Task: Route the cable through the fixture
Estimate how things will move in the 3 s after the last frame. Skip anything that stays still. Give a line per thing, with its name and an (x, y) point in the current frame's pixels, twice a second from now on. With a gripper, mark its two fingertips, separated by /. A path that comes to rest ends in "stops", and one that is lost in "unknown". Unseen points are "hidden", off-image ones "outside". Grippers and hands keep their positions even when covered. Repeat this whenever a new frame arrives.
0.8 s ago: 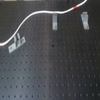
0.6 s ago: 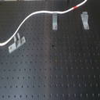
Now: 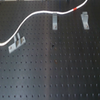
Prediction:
white cable with red band: (41, 12) (40, 12) (44, 12) (46, 11) (46, 11) (46, 10) (46, 9)
robot gripper: outside outside (87, 2)/(87, 0) (78, 4)/(79, 2) (75, 4)/(77, 2) (73, 6)/(75, 4) (71, 8)/(73, 5)

